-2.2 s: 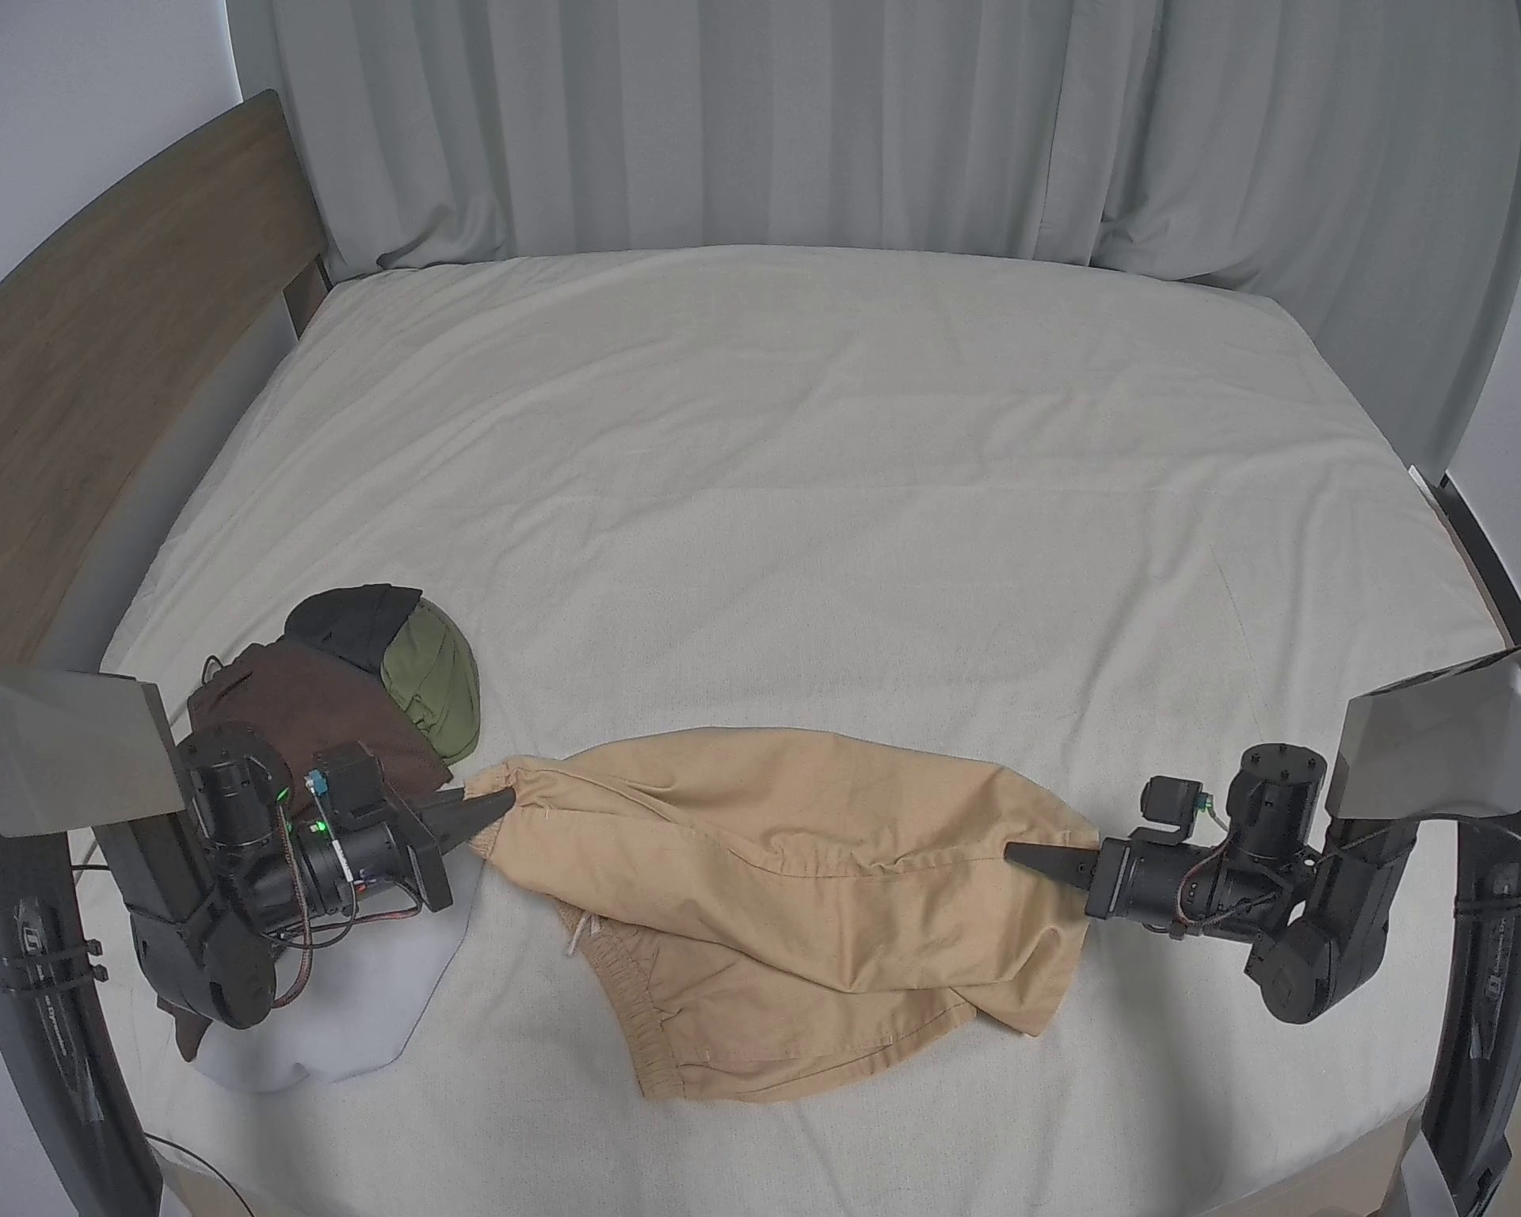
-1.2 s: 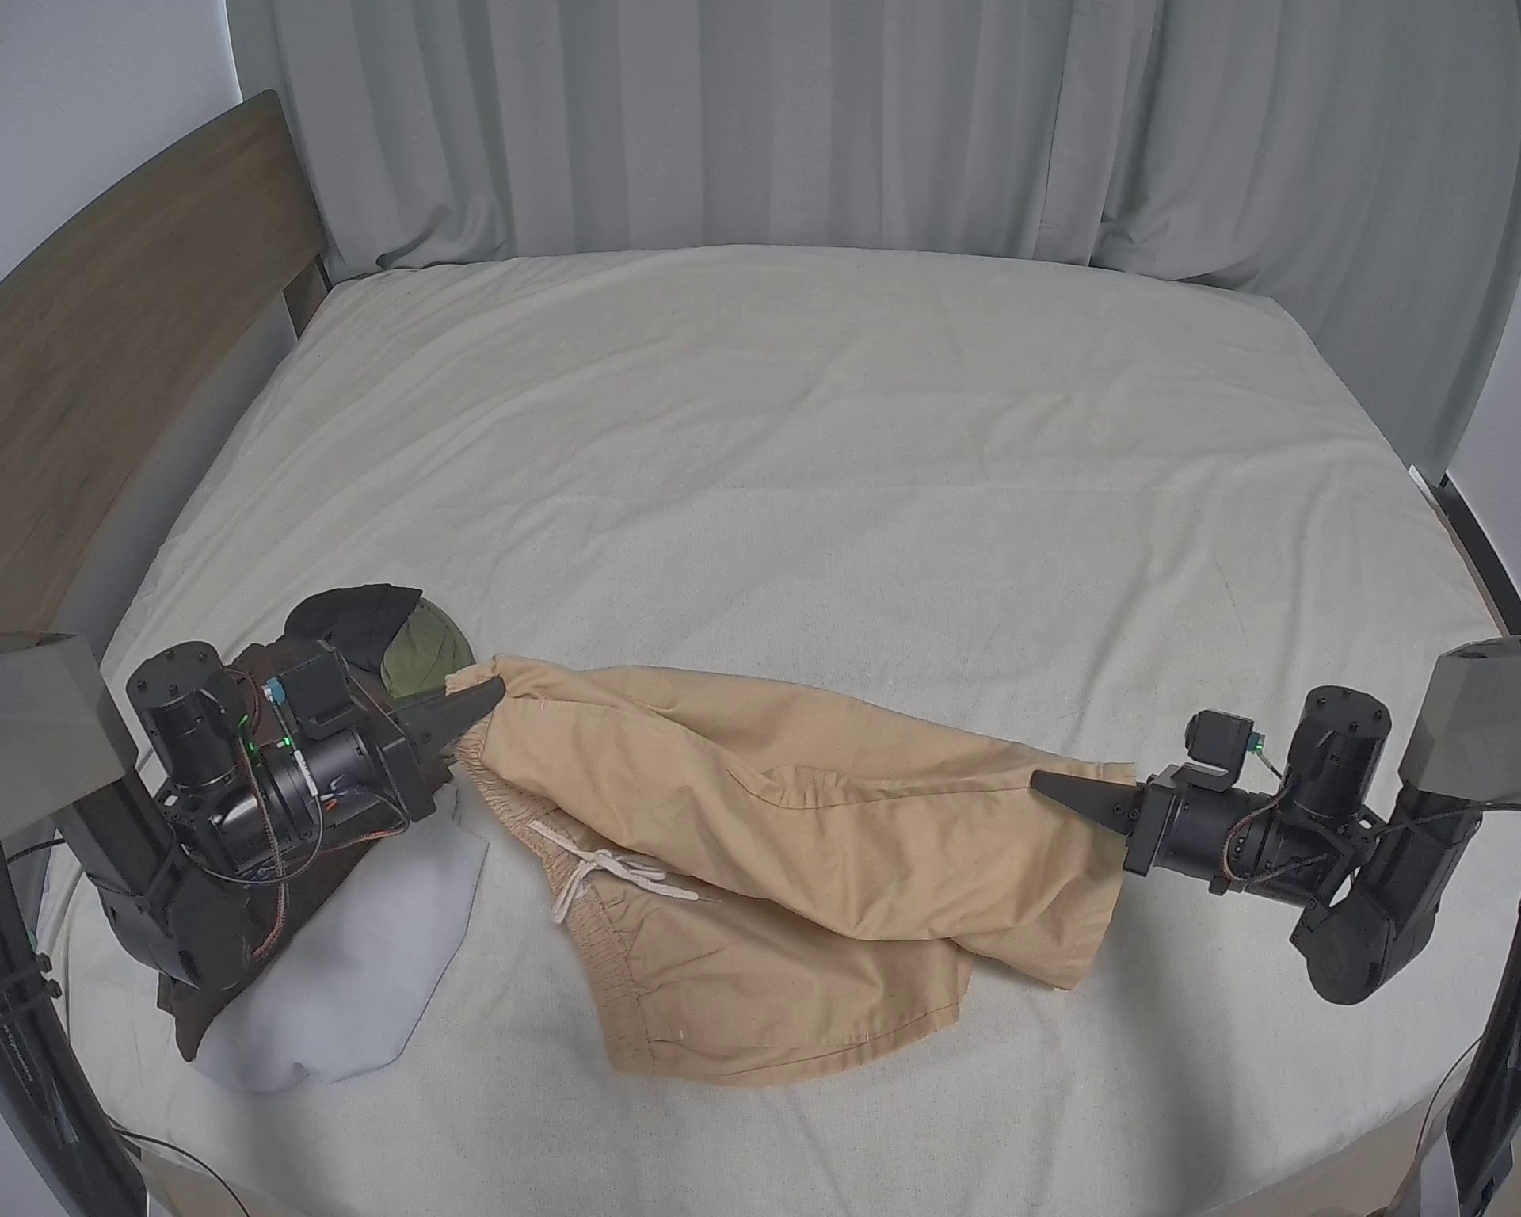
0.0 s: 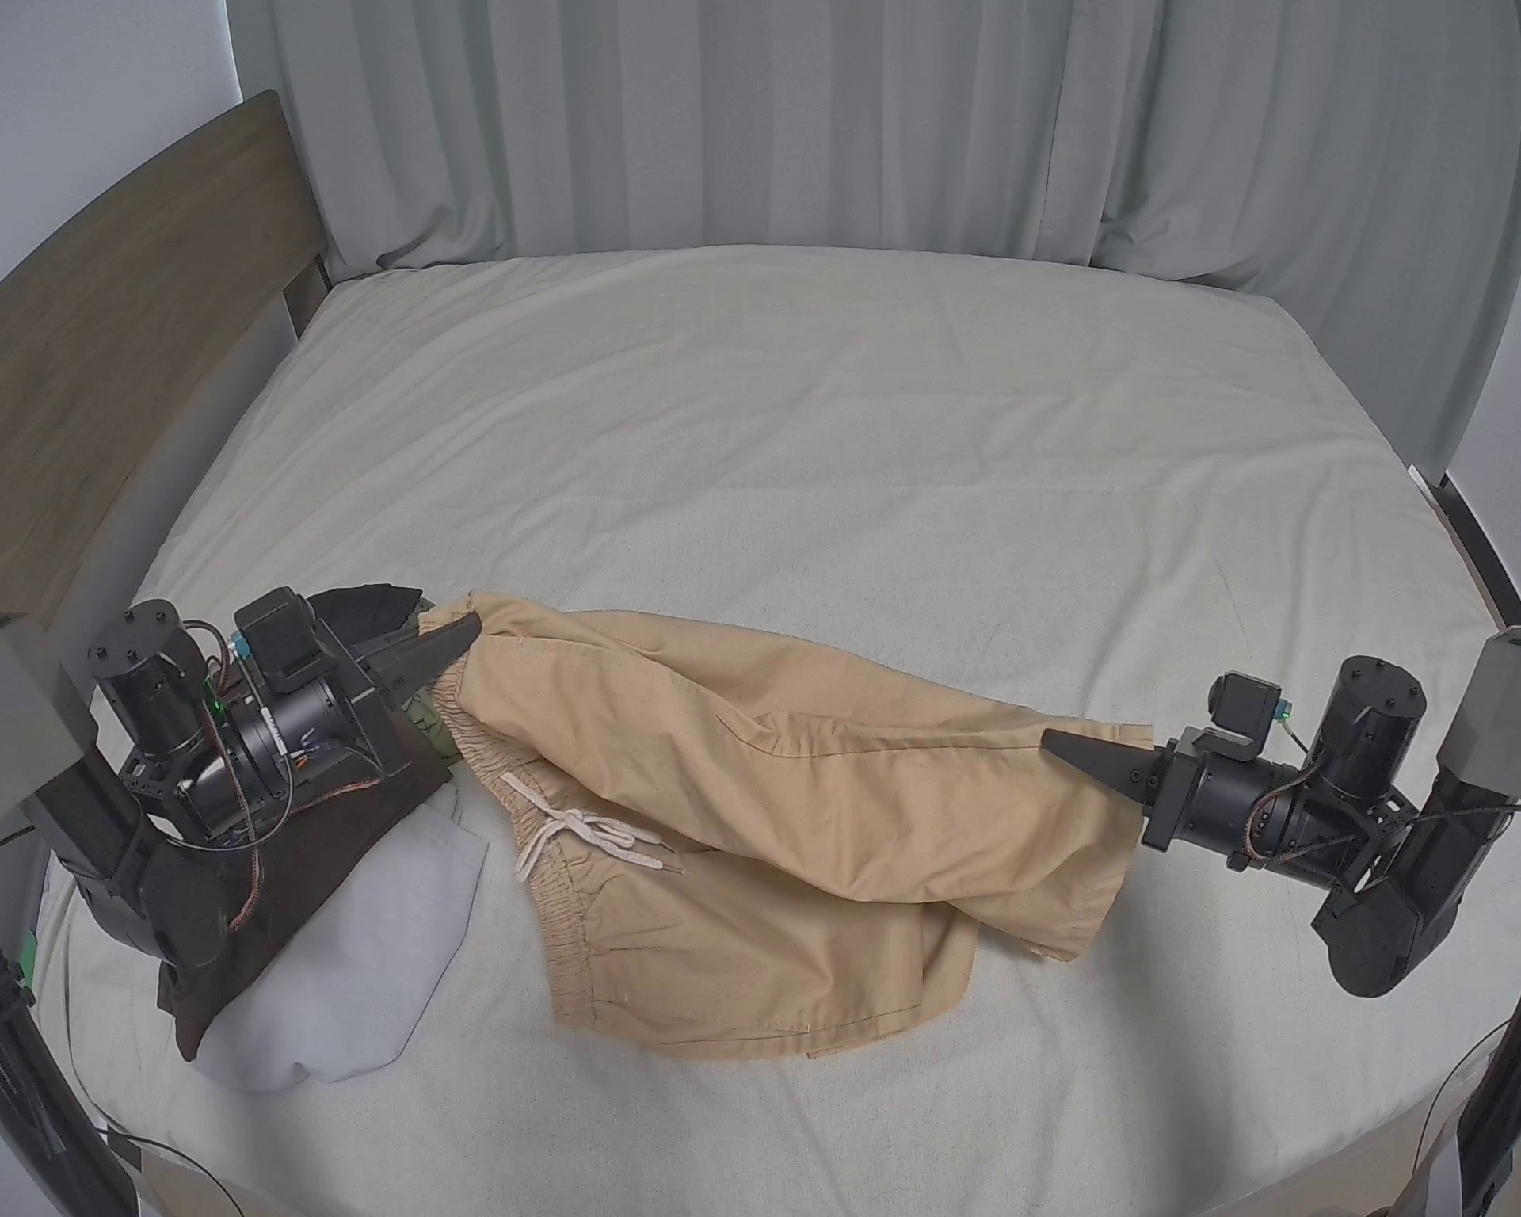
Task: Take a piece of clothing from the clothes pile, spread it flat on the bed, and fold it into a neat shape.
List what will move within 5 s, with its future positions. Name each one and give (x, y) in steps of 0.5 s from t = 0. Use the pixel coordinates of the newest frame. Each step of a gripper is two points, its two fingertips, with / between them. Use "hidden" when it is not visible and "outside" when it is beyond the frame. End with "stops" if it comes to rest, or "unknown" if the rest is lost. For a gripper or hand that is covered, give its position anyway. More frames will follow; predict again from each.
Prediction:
tan drawstring shorts: (775, 827) (780, 820) (784, 813) (787, 806) (790, 800) (792, 796) (794, 791) (794, 787) (794, 787) (796, 780) (799, 773)
robot's right gripper: (1048, 734)/(1050, 732) (1064, 697)/(1066, 695) (1085, 660)/(1087, 659) (1103, 634)/(1105, 633) (1119, 617)/(1121, 616) (1134, 607)/(1136, 606) (1144, 599)/(1146, 599) (1149, 589)/(1151, 588) (1151, 587)/(1153, 587) (1144, 589)/(1146, 588) (1130, 556)/(1133, 556)

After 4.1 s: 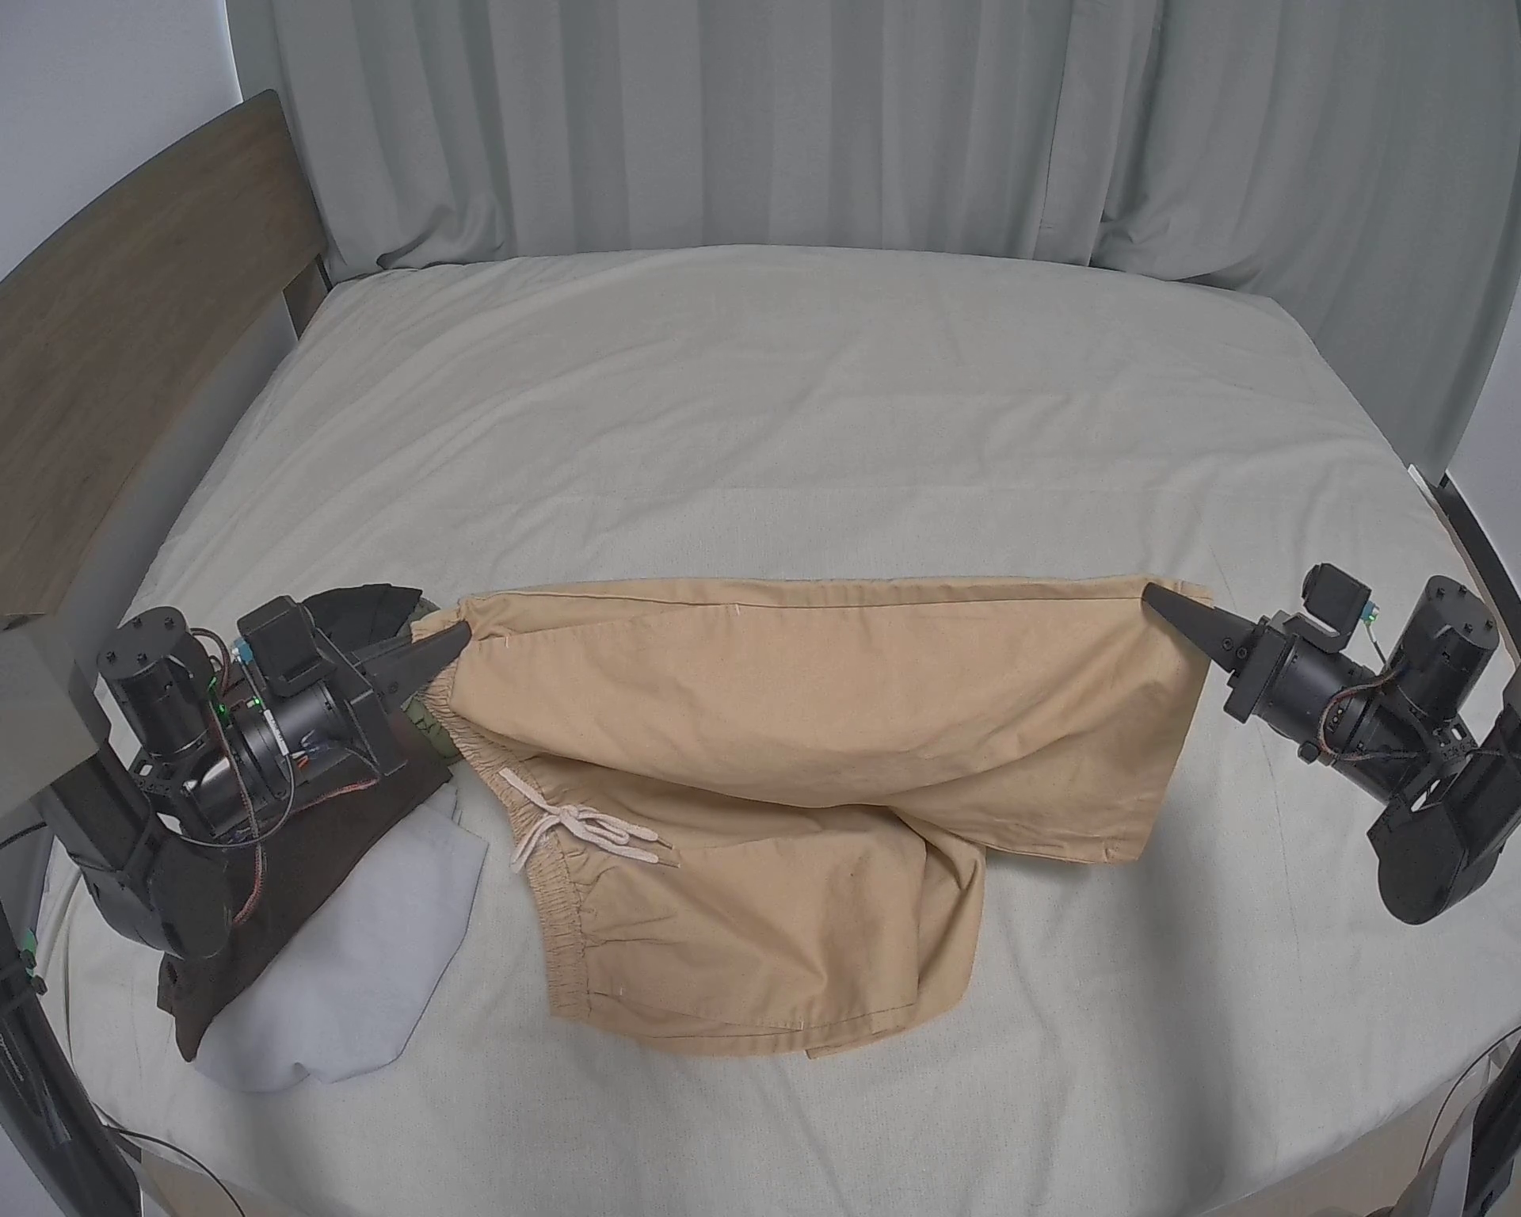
tan drawstring shorts: (794, 787) (797, 779) (800, 771) (803, 763) (805, 756) (805, 751) (804, 748) (801, 748) (797, 758) (794, 782) (791, 796)
robot's left gripper: (460, 630)/(464, 633) (461, 630)/(465, 633) (469, 614)/(473, 615) (487, 608)/(491, 609) (498, 592)/(502, 593) (519, 588)/(523, 588) (518, 584)/(522, 584) (516, 589)/(519, 589) (509, 598)/(533, 593) (497, 627)/(561, 613) (480, 635)/(538, 630)
robot's right gripper: (1151, 587)/(1153, 587) (1139, 585)/(1142, 585) (1132, 547)/(1135, 547) (1120, 515)/(1123, 515) (1104, 500)/(1107, 500) (1087, 488)/(1090, 489) (1076, 481)/(1079, 482) (1063, 482)/(1066, 483) (1053, 481)/(1061, 482) (1027, 514)/(1074, 520) (1037, 577)/(1086, 581)

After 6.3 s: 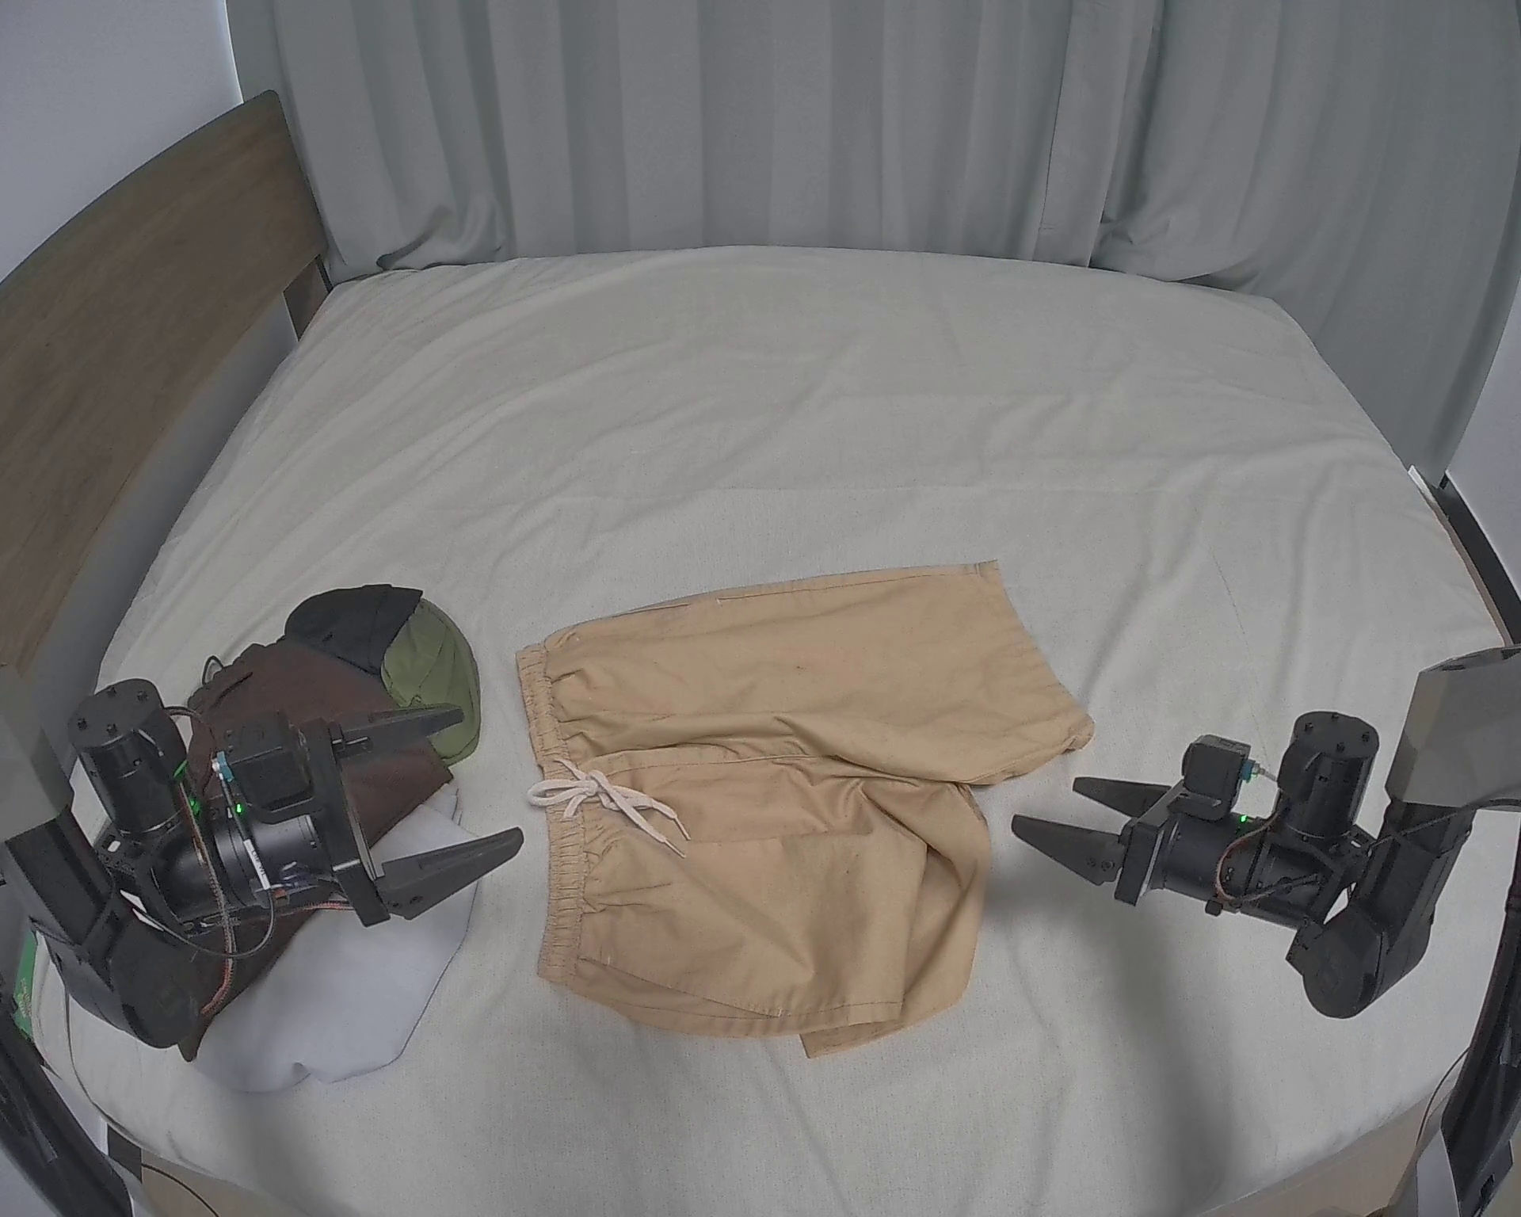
robot's right gripper: (1018, 816)/(1078, 779) (978, 916)/(1038, 879) (940, 977)/(1000, 945) (915, 997)/(974, 972) (881, 1004)/(939, 987) (892, 955)/(949, 937) (901, 899)/(959, 885) (916, 926)/(979, 908) (926, 997)/(991, 975) (889, 998)/(953, 989) (897, 920)/(960, 923)

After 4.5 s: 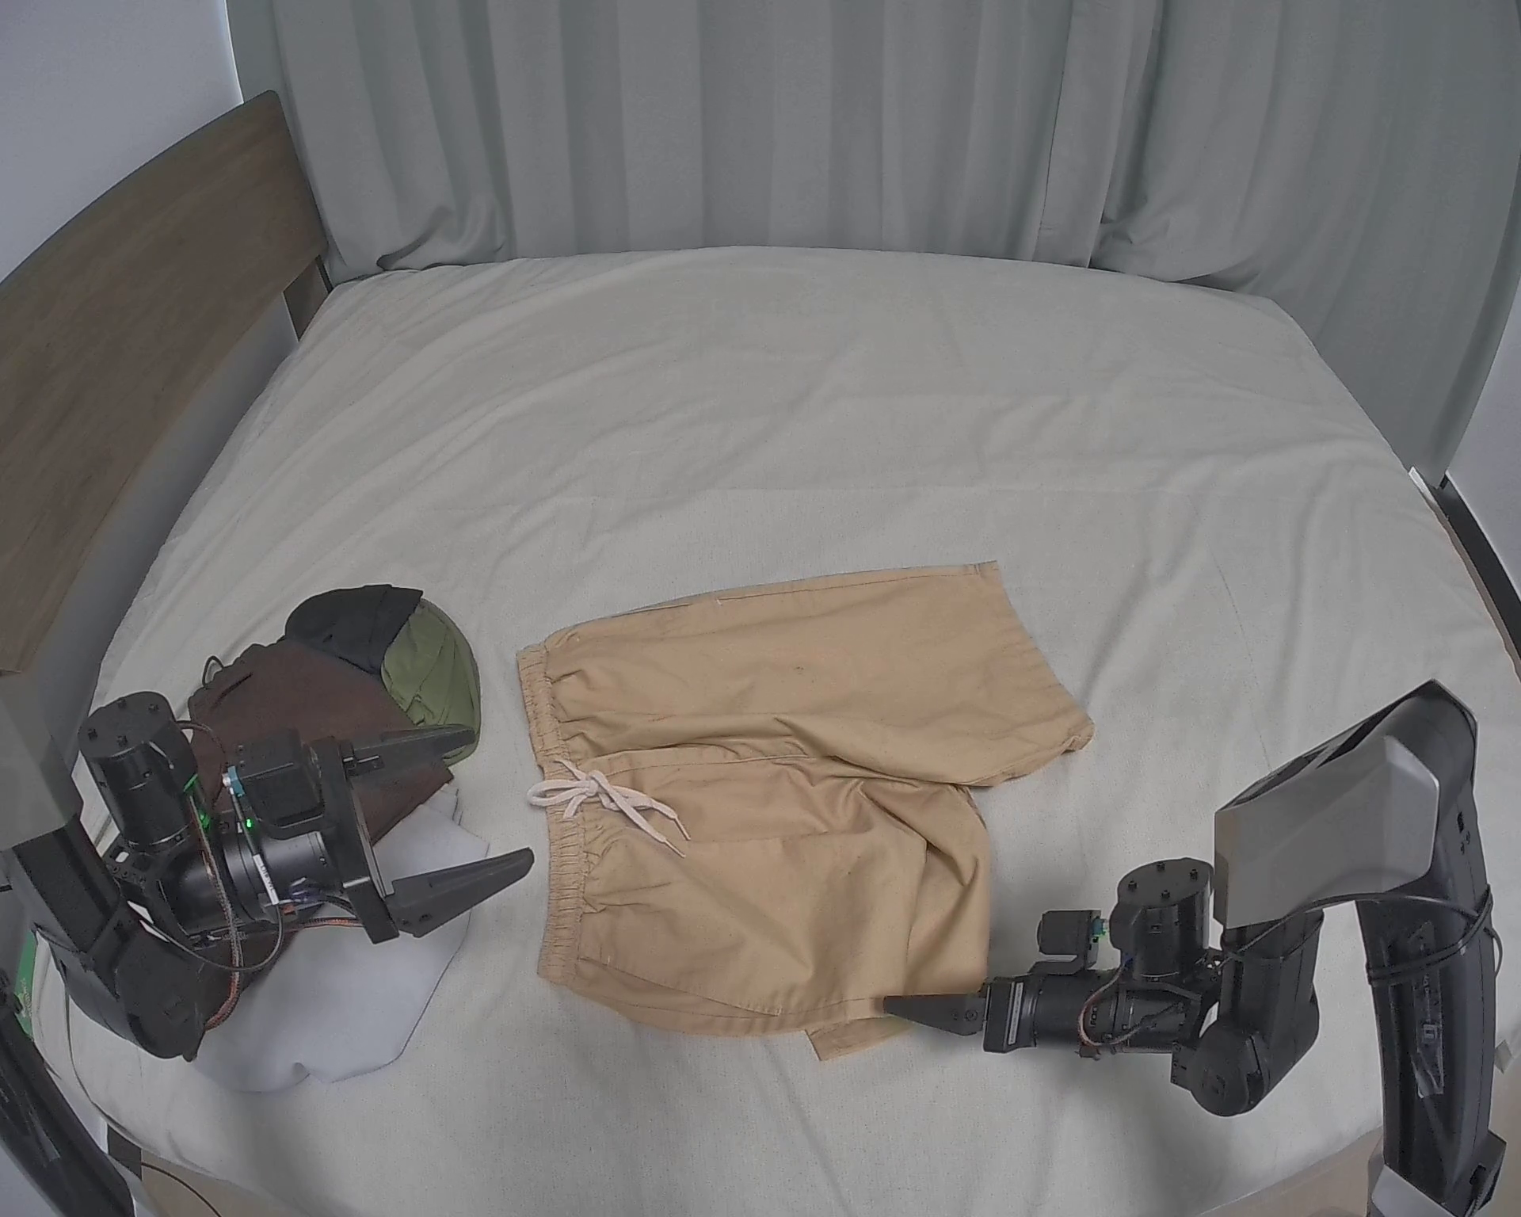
robot's right gripper: (889, 998)/(953, 989) (897, 920)/(960, 923) (913, 895)/(966, 900) (983, 864)/(987, 864) (1008, 850)/(1012, 849) (967, 875)/(1036, 871) (984, 862)/(1053, 868) (1010, 820)/(1077, 830) (1062, 790)/(1067, 791) (1077, 760)/(1082, 760) (1070, 740)/(1074, 741)

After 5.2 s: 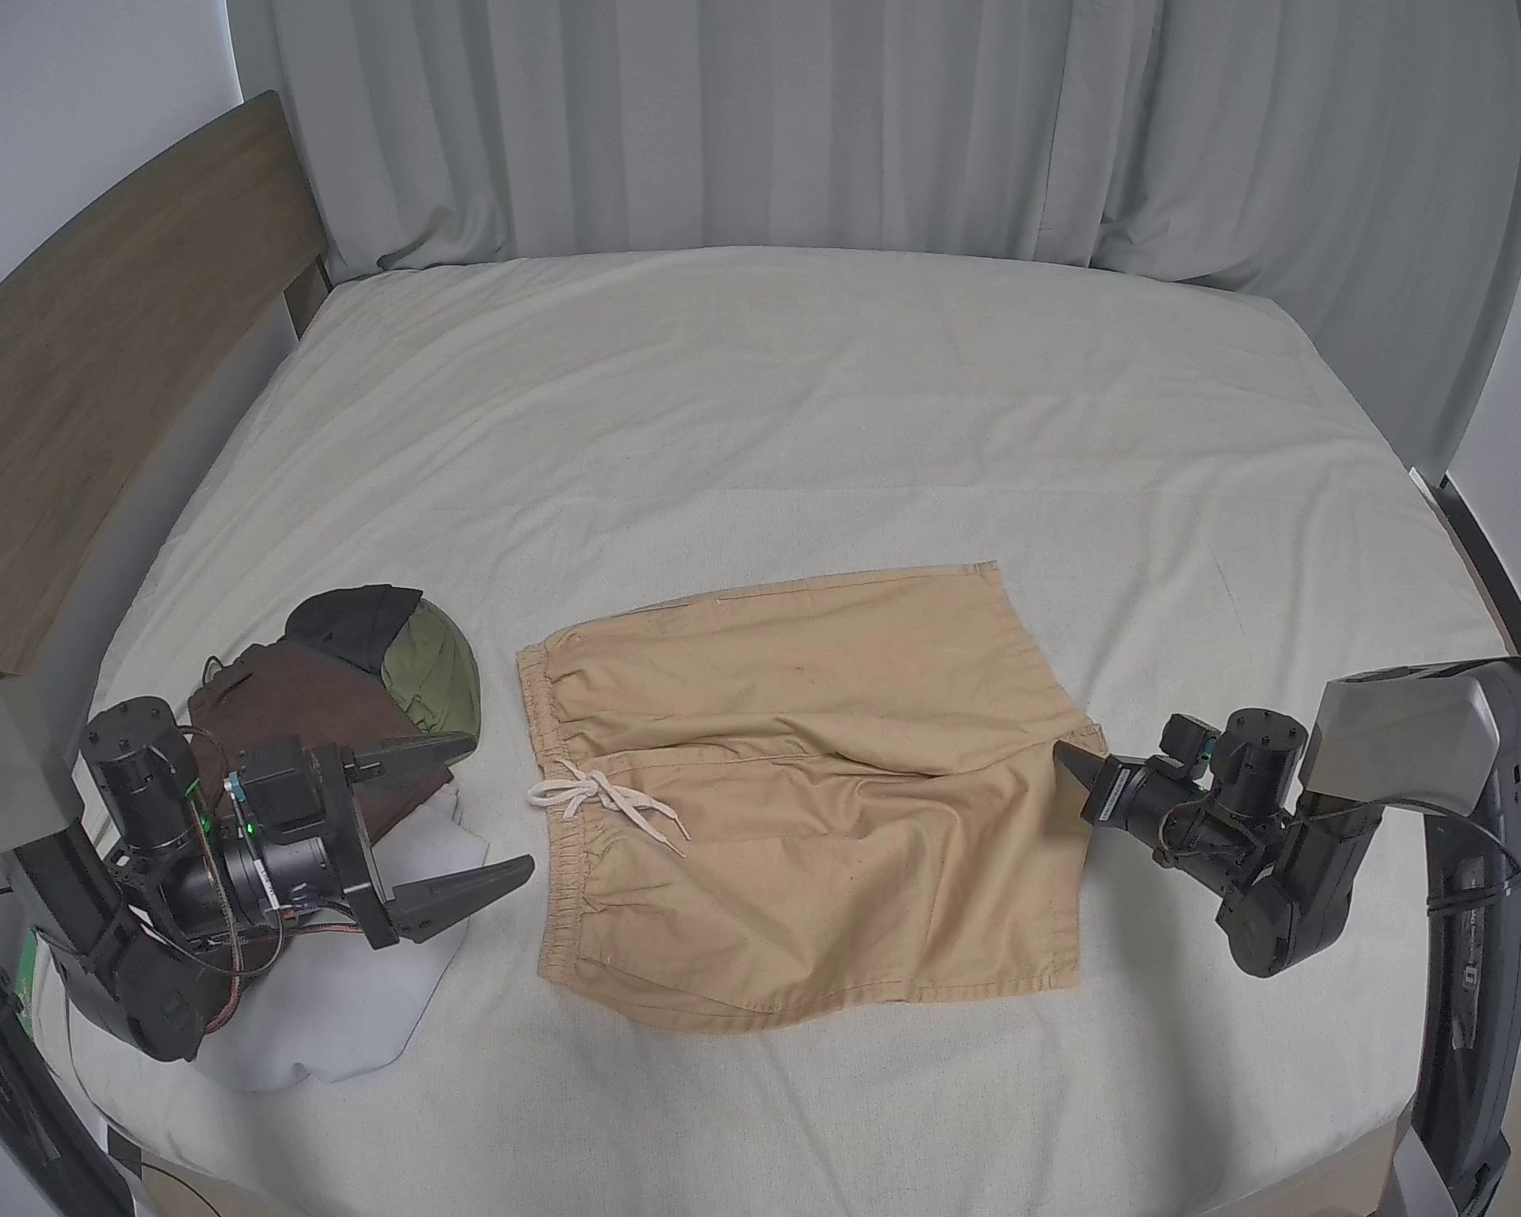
robot's left gripper: (473, 746)/(527, 864) (472, 745)/(526, 862) (470, 747)/(525, 863) (471, 747)/(526, 864) (471, 745)/(526, 862) (474, 753)/(528, 869) (480, 804)/(531, 893) (489, 844)/(539, 894) (502, 886)/(552, 919) (518, 922)/(570, 943) (533, 944)/(590, 963)
robot's right gripper: (1061, 742)/(1078, 744) (1036, 819)/(1105, 808) (1037, 929)/(1101, 904) (1025, 960)/(1089, 936) (1025, 961)/(1053, 953) (1046, 957)/(1049, 956) (1081, 960)/(1084, 959) stops

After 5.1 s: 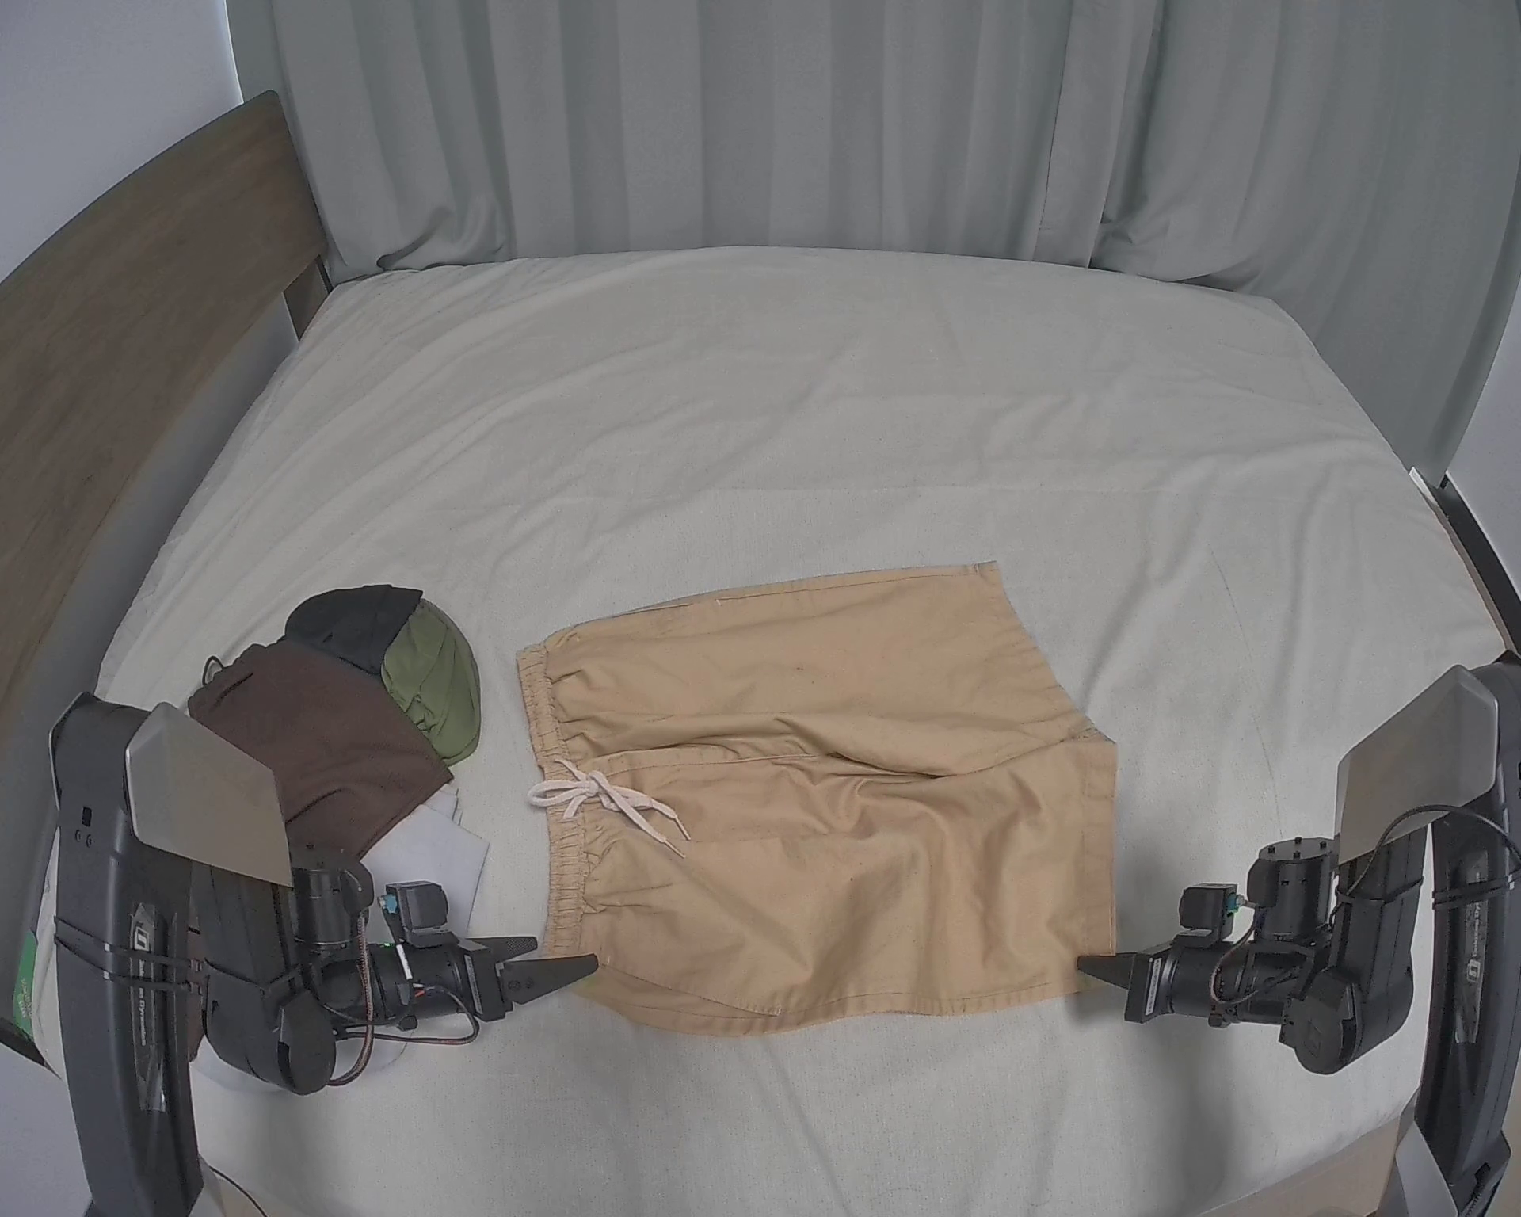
tan drawstring shorts: (820, 803) (820, 803) (820, 803) (821, 808) (822, 820) (825, 827) (825, 844) (820, 858) (818, 853) (815, 849) (813, 832)
robot's left gripper: (537, 948)/(595, 966) (554, 963)/(615, 974) (579, 963)/(598, 966) (574, 966)/(579, 967) (559, 993)/(564, 994) (555, 996)/(560, 997) (542, 1027)/(547, 1029) (534, 1066)/(539, 1069) (542, 1052)/(547, 1054) (549, 981)/(553, 982) (546, 939)/(550, 941)
robot's right gripper: (1081, 958)/(1085, 957) (1080, 959)/(1083, 958) (1080, 960)/(1083, 959) (1083, 962)/(1086, 961) (1097, 981)/(1101, 980) (1102, 1006)/(1105, 1005) (1103, 1028)/(1107, 1026) (1104, 1039)/(1108, 1037) (1096, 1031)/(1099, 1029) (1073, 958)/(1075, 956) (1075, 914)/(1078, 913)

